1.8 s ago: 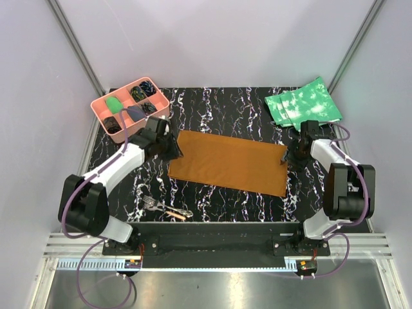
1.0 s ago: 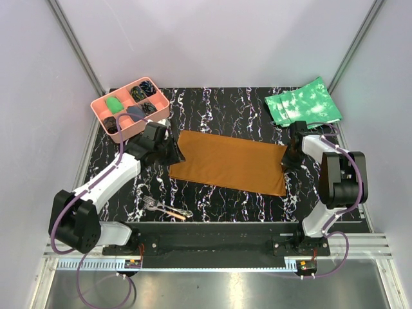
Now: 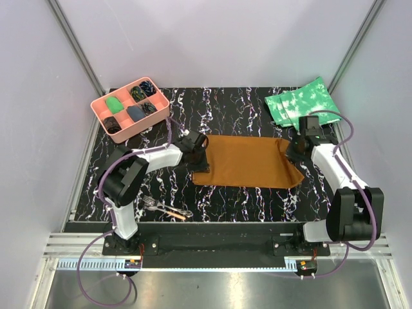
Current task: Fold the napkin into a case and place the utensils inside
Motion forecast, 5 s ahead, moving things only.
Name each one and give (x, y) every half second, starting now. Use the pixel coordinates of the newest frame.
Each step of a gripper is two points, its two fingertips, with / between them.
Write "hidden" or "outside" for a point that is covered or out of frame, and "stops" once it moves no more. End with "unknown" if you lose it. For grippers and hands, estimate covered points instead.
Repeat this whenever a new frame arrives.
orange-brown cloth napkin: (246, 162) (232, 163) (225, 163) (223, 163) (223, 164) (223, 164) (223, 164) (223, 164) (222, 162) (221, 158) (221, 158)
robot's left gripper: (208, 172)/(209, 171) (198, 171)/(199, 170) (194, 174)/(194, 174) (194, 174)/(195, 174) (193, 174)/(195, 173) (190, 160)/(193, 159) (197, 179)/(198, 179) (201, 147)/(203, 146) (196, 144)/(198, 143) (195, 139)/(198, 137) (198, 135)/(200, 133)
robot's right gripper: (287, 157)/(287, 157) (233, 154)/(233, 154) (212, 156)/(212, 156) (205, 157)/(205, 157) (199, 160)/(203, 163) (209, 156)/(216, 159) (241, 185)/(244, 187) (241, 162)/(246, 165) (244, 139)/(247, 141) (244, 134)/(247, 137) (244, 129)/(247, 132)

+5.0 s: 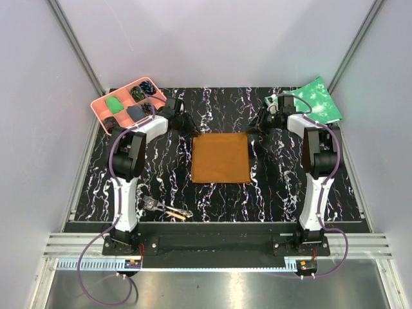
orange-brown cloth napkin: (221, 158) (220, 155) (218, 156) (218, 156) (219, 156) (219, 156) (219, 156) (222, 157) (228, 161) (232, 164) (232, 164)
robot's left gripper: (198, 135)/(200, 133) (195, 133)/(197, 132) (183, 126)/(191, 122) (166, 145)/(171, 143) (181, 150)/(181, 150) (198, 131)/(198, 131) (194, 142)/(194, 142) (192, 155)/(192, 155) (215, 183)/(215, 183) (220, 179)/(220, 179) (204, 188)/(210, 187)
robot's right gripper: (244, 129)/(247, 132) (243, 126)/(246, 129) (233, 127)/(243, 131) (214, 153)/(214, 153) (210, 161)/(210, 161) (228, 156)/(228, 156) (238, 162)/(238, 162) (245, 151)/(245, 151) (240, 136)/(240, 136) (249, 142)/(257, 144) (254, 163)/(264, 166)

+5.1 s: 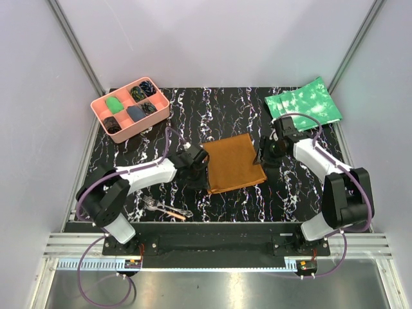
robot's left gripper: (203, 189)/(210, 188) (208, 190)/(215, 188) (210, 192)/(216, 191) (212, 192)/(214, 192) (213, 187)/(213, 187) (208, 190)/(208, 190) (201, 191)/(209, 190) (201, 191)/(209, 189) (202, 190)/(207, 189) (218, 197)/(218, 196) (195, 191)/(201, 188)
robot's right gripper: (253, 163)/(263, 167) (259, 166)/(271, 170) (261, 174)/(268, 176) (263, 175)/(264, 176) (264, 174)/(264, 174) (261, 176)/(262, 176) (258, 175)/(268, 180) (258, 179)/(261, 181) (259, 180)/(260, 181) (255, 173)/(255, 173) (228, 163)/(228, 163)

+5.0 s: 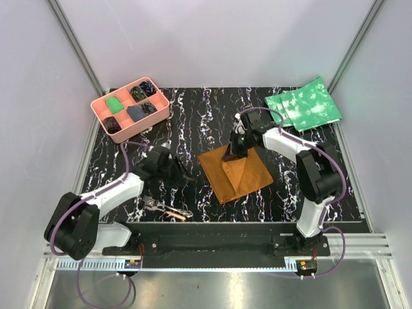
robot's left gripper: (188, 182)/(194, 179) (183, 175)/(189, 172) (185, 174)/(190, 171) (189, 166)/(194, 163) (211, 155)/(214, 154) (221, 165)/(223, 164) (226, 185)/(227, 185) (224, 196)/(224, 196) (222, 201)/(222, 201) (221, 195)/(224, 194) (198, 153)/(209, 149)
robot's right gripper: (223, 160)/(223, 160) (207, 156)/(207, 156) (204, 157)/(204, 157) (200, 151)/(207, 154) (242, 133)/(244, 134) (240, 141)/(241, 141) (239, 141)/(240, 141) (239, 141)/(240, 141) (239, 141)/(240, 141) (239, 138)/(240, 139) (245, 125)/(256, 129)

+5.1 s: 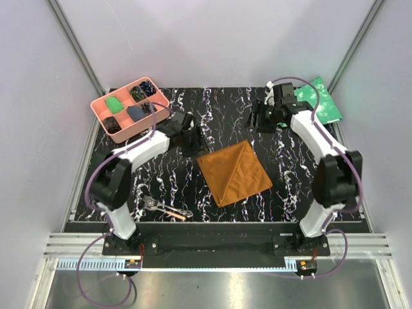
orange-brown cloth napkin: (234, 173) (234, 173) (234, 173) (234, 173) (234, 172) (234, 172) (234, 172) (205, 177) (165, 156) (195, 171) (204, 173)
robot's left gripper: (198, 156)/(209, 152) (197, 166)/(206, 162) (198, 163)/(203, 161) (201, 161)/(202, 161) (202, 161)/(202, 160) (202, 160)/(202, 160) (202, 160)/(202, 160) (185, 143)/(185, 143) (179, 117)/(179, 117) (223, 149)/(223, 149) (227, 141)/(236, 138)
robot's right gripper: (244, 127)/(256, 131) (234, 167)/(247, 166) (222, 176)/(231, 173) (210, 193)/(218, 189) (209, 198)/(216, 193) (211, 202)/(218, 198) (217, 199)/(217, 199) (186, 188)/(186, 188) (178, 170)/(178, 170) (222, 192)/(222, 192) (234, 194)/(241, 196)

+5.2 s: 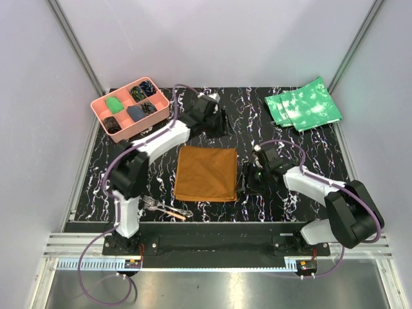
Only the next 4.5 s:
orange-brown cloth napkin: (206, 174) (206, 174) (211, 175) (214, 175) (214, 175) (215, 174) (216, 173) (216, 173) (217, 172) (219, 170)
robot's left gripper: (222, 135)/(233, 133) (189, 159)/(201, 157) (177, 159)/(190, 156) (181, 160)/(191, 155) (179, 158)/(187, 153) (181, 156)/(188, 151) (184, 153)/(190, 148) (187, 150)/(187, 150) (178, 151)/(184, 147) (186, 148)/(191, 144)
robot's right gripper: (235, 190)/(245, 193) (233, 193)/(242, 196) (245, 192)/(247, 192) (233, 147)/(246, 150) (234, 147)/(241, 149) (235, 146)/(236, 147) (239, 145)/(239, 145) (240, 146)/(240, 146) stops

